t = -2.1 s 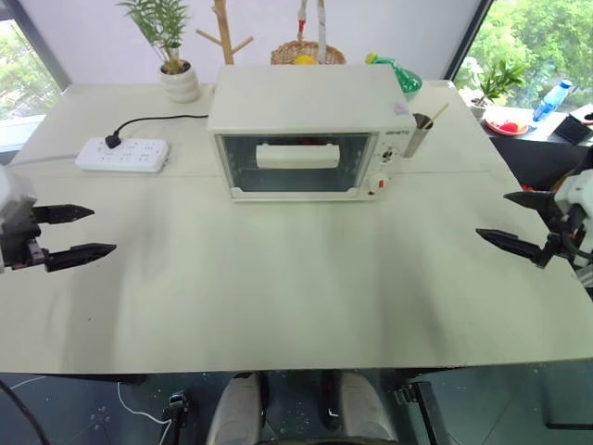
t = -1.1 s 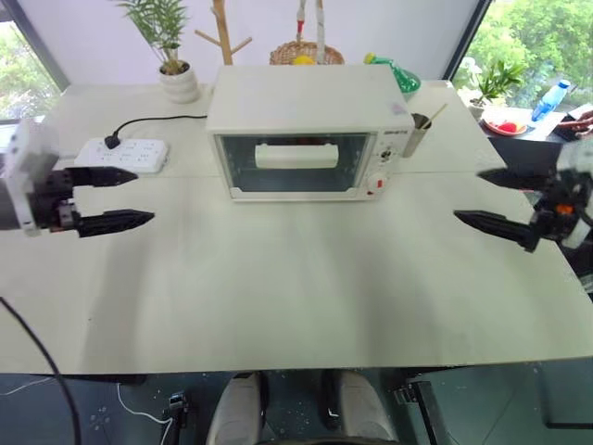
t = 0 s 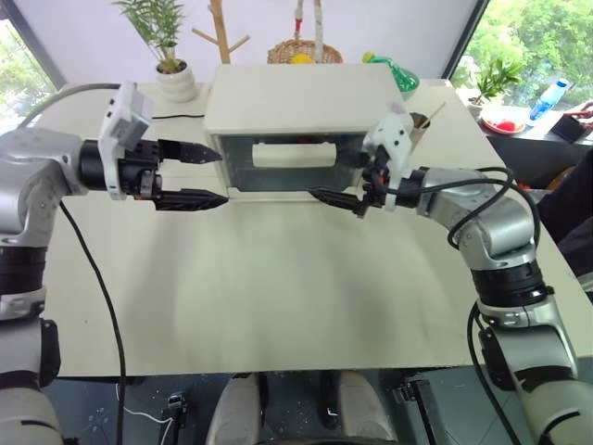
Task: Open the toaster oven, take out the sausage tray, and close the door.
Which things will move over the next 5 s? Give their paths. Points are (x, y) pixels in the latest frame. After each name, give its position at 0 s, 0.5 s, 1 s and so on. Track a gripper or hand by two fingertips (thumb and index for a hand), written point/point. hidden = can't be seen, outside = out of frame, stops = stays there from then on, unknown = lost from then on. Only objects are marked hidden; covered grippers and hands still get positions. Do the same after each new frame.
glass oven door with white handle: (292, 166) (288, 176) (284, 187) (284, 194) (287, 201) (286, 219) (284, 228) stops
ribbed metal tray: (291, 151) (287, 151) (283, 151) (282, 151) (284, 151) (284, 151) (281, 151) stops
red sausage: (306, 148) (302, 148) (297, 148) (297, 147) (299, 147) (299, 147) (296, 147) stops
red sausage: (314, 145) (311, 145) (307, 145) (306, 145) (309, 145) (308, 145) (306, 145) stops
left gripper: (223, 158)/(229, 199) (229, 159)/(232, 187) (235, 160)/(235, 172) (242, 175)/(240, 180) (248, 190)/(246, 194) (256, 222)/(254, 226) (256, 230)/(254, 234) (234, 206)/(234, 210) (213, 195)/(214, 199) (198, 179)/(199, 182) (196, 179)/(217, 203)
right gripper: (328, 157)/(308, 191) (322, 174)/(300, 210) (317, 193)/(297, 231) (327, 207)/(309, 248) (358, 220)/(338, 262) (380, 208)/(356, 250) (370, 184)/(344, 225) (324, 160)/(306, 189) (283, 143)/(277, 164) (267, 146)/(270, 169) (264, 145)/(266, 168)
human hand: (574, 111)/(572, 117) (555, 103)/(552, 110) (540, 103)/(538, 110) (529, 108)/(529, 115) (509, 113)/(511, 121) (473, 114)/(467, 118) (478, 118)/(469, 121) outside outside outside outside

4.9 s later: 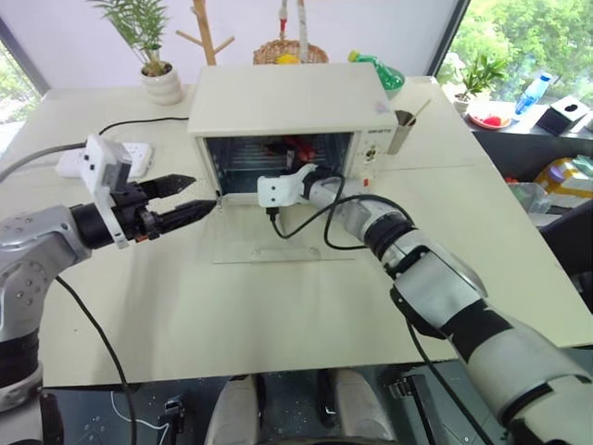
glass oven door with white handle: (282, 232) (278, 232) (277, 232) (277, 232) (278, 232) (279, 233) (286, 235) (293, 237) stops
ribbed metal tray: (279, 151) (274, 152) (273, 152) (273, 152) (275, 159) (278, 167) (284, 180) (293, 196) (296, 210) (288, 231) (279, 239)
red sausage: (294, 147) (289, 147) (288, 147) (288, 147) (291, 155) (293, 164) (301, 178) (311, 193) (316, 205) (309, 219) (301, 222)
red sausage: (303, 145) (298, 145) (297, 145) (297, 145) (299, 152) (302, 161) (308, 174) (318, 187) (322, 197) (315, 210) (306, 213)
left gripper: (196, 179)/(217, 202) (193, 177)/(219, 205) (194, 176)/(221, 204) (196, 173)/(223, 202) (203, 164)/(229, 193) (211, 157)/(236, 187) (219, 157)/(240, 188) (223, 163)/(240, 193) (223, 164)/(239, 194) (189, 212)/(198, 227) (220, 248)/(214, 253)
right gripper: (264, 146)/(267, 169) (262, 144)/(265, 167) (262, 150)/(264, 166) (265, 159)/(266, 164) (267, 170)/(268, 175) (269, 183)/(270, 188) (276, 200)/(278, 205) (286, 215)/(288, 220) (291, 228)/(294, 234) (290, 249)/(293, 255) (284, 256)/(287, 261)

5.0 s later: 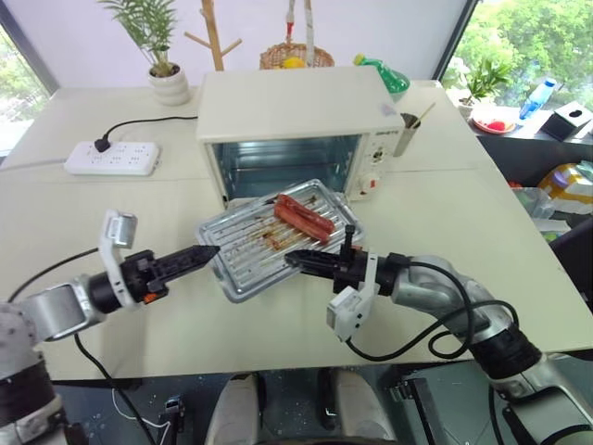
glass oven door with white handle: (292, 235) (292, 235) (292, 235) (292, 235) (292, 235) (292, 235) (292, 235) (292, 235) (292, 235) (290, 228) (291, 187)
ribbed metal tray: (279, 239) (277, 240) (277, 240) (279, 240) (281, 239) (253, 245) (212, 257) (157, 274) (115, 268) (110, 262) (116, 260)
red sausage: (301, 222) (300, 223) (299, 226) (297, 233) (296, 240) (269, 245) (233, 255) (184, 271) (145, 263) (141, 256) (145, 254)
red sausage: (306, 213) (304, 213) (304, 215) (305, 218) (306, 221) (283, 226) (247, 235) (199, 249) (156, 241) (152, 239) (157, 238)
left gripper: (220, 248)/(214, 253) (242, 232)/(237, 238) (251, 227)/(247, 232) (252, 228)/(248, 233) (253, 229)/(250, 234) (224, 236)/(221, 243) (183, 250)/(180, 258) (127, 278)/(126, 287) (84, 284)/(87, 293) (80, 277)/(83, 285) (85, 272)/(88, 280)
right gripper: (284, 256)/(287, 261) (283, 256)/(286, 261) (284, 253)/(287, 263) (287, 247)/(291, 270) (289, 241)/(295, 277) (332, 234)/(330, 265) (392, 223)/(383, 242) (385, 241)/(385, 244) (366, 245)/(365, 248) (353, 236)/(352, 239) (352, 184)/(351, 186)

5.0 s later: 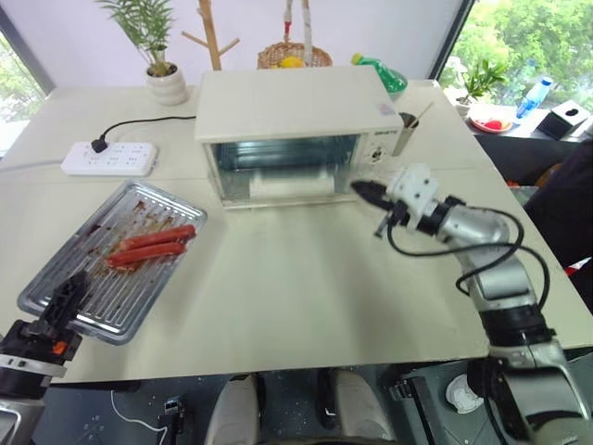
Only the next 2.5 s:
glass oven door with white handle: (291, 187) (292, 173) stops
ribbed metal tray: (116, 260) (168, 270) (239, 261) (281, 262) (289, 273) (288, 273)
red sausage: (145, 254) (195, 266) (255, 265) (290, 272) (312, 276) (315, 274)
red sausage: (157, 238) (207, 254) (273, 259) (310, 271) (334, 279) (337, 276)
left gripper: (85, 272)/(88, 280) (139, 270)/(138, 278) (207, 249)/(203, 255) (252, 244)/(247, 248) (258, 245)/(249, 253) (246, 241)/(232, 255)
right gripper: (352, 184)/(351, 186) (353, 247)/(353, 250) (379, 276)/(379, 278) (410, 286)/(410, 289) (406, 284)/(406, 287) (398, 284)/(398, 287)

